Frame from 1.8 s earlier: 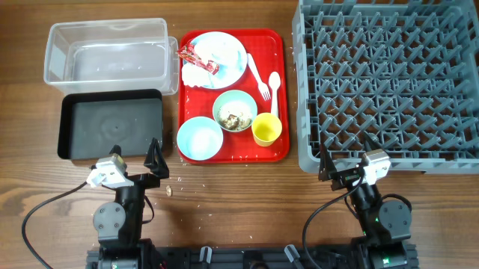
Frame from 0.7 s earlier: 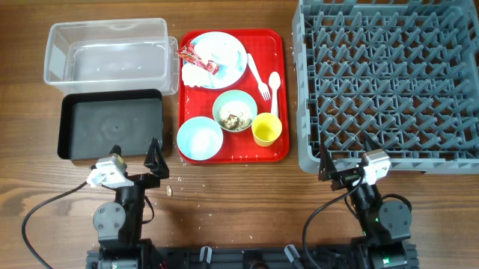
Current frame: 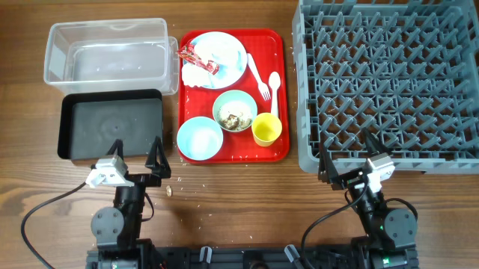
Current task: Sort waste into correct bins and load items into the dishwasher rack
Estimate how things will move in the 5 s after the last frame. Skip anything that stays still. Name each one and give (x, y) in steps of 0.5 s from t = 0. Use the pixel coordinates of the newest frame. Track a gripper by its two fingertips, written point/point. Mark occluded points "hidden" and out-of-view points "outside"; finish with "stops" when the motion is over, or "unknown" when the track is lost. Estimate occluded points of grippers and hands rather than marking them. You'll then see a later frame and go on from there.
crumpled white napkin: (207, 63) (207, 63) (207, 63) (207, 63) (207, 63) (207, 63) (208, 60) (210, 52) (212, 45) (167, 51) (133, 57)
robot's left gripper: (120, 140)/(157, 138) (112, 126)/(152, 127) (127, 53)/(169, 57) (182, 30)/(221, 29) (185, 25)/(224, 22) (196, 60)/(227, 43) (199, 70)/(226, 52) (208, 70)/(215, 65) (211, 53)/(211, 53) (142, 31)/(142, 31) (122, 61)/(138, 45)
robot's right gripper: (322, 143)/(362, 129) (331, 140)/(376, 123) (328, 102)/(375, 85) (319, 73)/(363, 60) (301, 83)/(337, 76) (300, 87)/(336, 81) (301, 91)/(337, 85) stops

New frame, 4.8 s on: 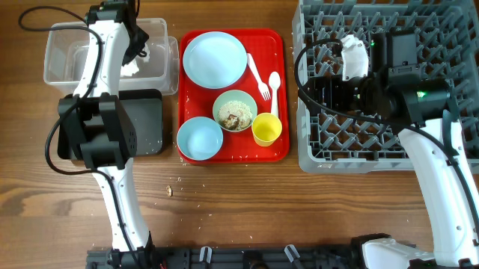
green bowl: (235, 111) (235, 111) (235, 111) (235, 111) (234, 106) (232, 97) (180, 102) (151, 120) (130, 111) (129, 104) (133, 98)
rice and food scraps: (235, 117) (235, 117) (235, 117) (235, 117) (234, 112) (232, 103) (178, 106) (141, 125) (122, 120) (118, 126) (123, 128)
robot's left gripper: (128, 55)/(132, 51) (119, 51)/(142, 36) (203, 72)/(232, 70) (246, 99)/(269, 100) (251, 106)/(257, 106) (255, 97)/(255, 97) (202, 91)/(202, 91) (162, 107)/(162, 107) (134, 96)/(134, 96) (127, 89)/(127, 89) (122, 80)/(122, 79)

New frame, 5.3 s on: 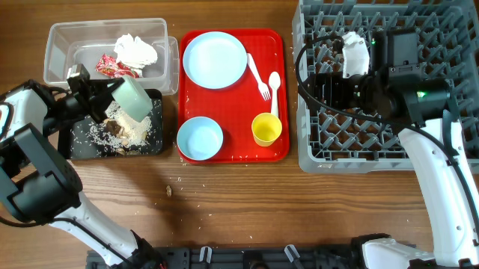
green bowl: (133, 99) (148, 89) (166, 82) (193, 90) (220, 98) (237, 102) hidden (237, 102) stops
yellow cup: (266, 129) (266, 129) (266, 129) (266, 129) (266, 129) (266, 129) (269, 132) (257, 88) (248, 68) (251, 68) (290, 74)
robot's left gripper: (123, 80)/(122, 80) (121, 81)/(121, 81) (189, 65)/(189, 65) (244, 101)/(253, 103) (246, 96)/(267, 103) (248, 117)/(264, 125) (261, 126)/(262, 126) (239, 73)/(239, 73) (245, 70)/(245, 70) stops
robot's right gripper: (300, 89)/(336, 84) (300, 89)/(336, 84) (300, 86)/(336, 81) (300, 86)/(336, 81) (300, 86)/(336, 81) (299, 87)/(334, 82) (299, 86)/(334, 82) (274, 72)/(298, 63) (255, 78)/(264, 65) (241, 79)/(248, 69) (287, 72)/(295, 70)

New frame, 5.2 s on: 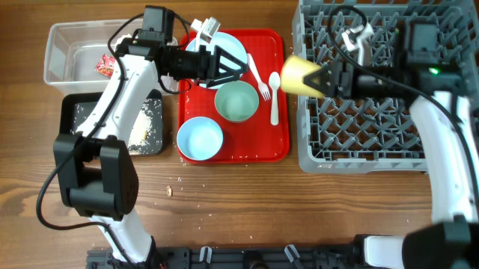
green bowl: (237, 102) (237, 102) (237, 102) (237, 102) (241, 103) (276, 60) hidden hidden (336, 16) (330, 23) (324, 29)
yellow cup: (303, 76) (329, 120) (327, 134) (326, 146) (326, 146) (326, 146) (326, 146) (327, 147) (329, 149) hidden hidden
robot's left gripper: (239, 74)/(247, 69) (218, 83)/(243, 84) (218, 84)/(246, 86) (183, 74)/(213, 69) (115, 70)/(144, 55) stops
robot's right gripper: (307, 81)/(320, 84) (329, 128)/(353, 136) (323, 128)/(351, 137) (272, 81)/(293, 84) (259, 109)/(263, 109) (296, 70)/(296, 70) (385, 10)/(385, 10) (362, 7)/(363, 7) (333, 19)/(345, 15) (288, 42)/(320, 27) (222, 112)/(248, 111)

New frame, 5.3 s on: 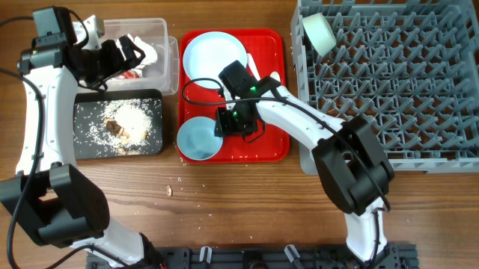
light blue bowl: (200, 138) hidden hidden (349, 58) (343, 66) (332, 78) (324, 86) stops
light blue plate: (215, 60) (215, 60) (215, 60) (215, 60) (215, 60) (215, 60) (215, 60) (215, 60) (215, 67) (237, 41) (351, 35)
robot's right gripper: (218, 135)/(229, 135) (272, 93)/(273, 93) (405, 53)/(406, 54) (361, 53)/(361, 53) (341, 61)/(347, 55) (307, 70)/(327, 51) (199, 85)/(229, 72) (234, 68)/(253, 74) (244, 84)/(248, 85) (260, 57)/(261, 57) (427, 27)/(428, 27)

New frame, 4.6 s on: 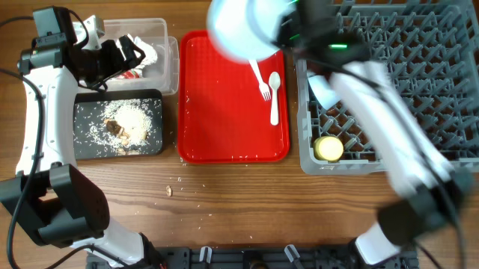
light blue plate: (249, 23) (376, 38) (362, 49) (365, 47) stops
white plastic fork: (259, 76) (259, 76) (259, 76) (259, 76) (259, 76) (258, 77) (258, 78) (260, 76) (289, 85) (357, 110) (357, 130)
robot's right gripper: (297, 21)/(297, 21) (425, 26)/(425, 26) (394, 32)/(415, 22) (325, 42)/(365, 34) (241, 61)/(268, 61) (250, 82)/(270, 84) (255, 86)/(265, 88) (256, 98)/(257, 98) (316, 91)/(317, 91) (366, 121)/(367, 121) (361, 118)/(376, 122)

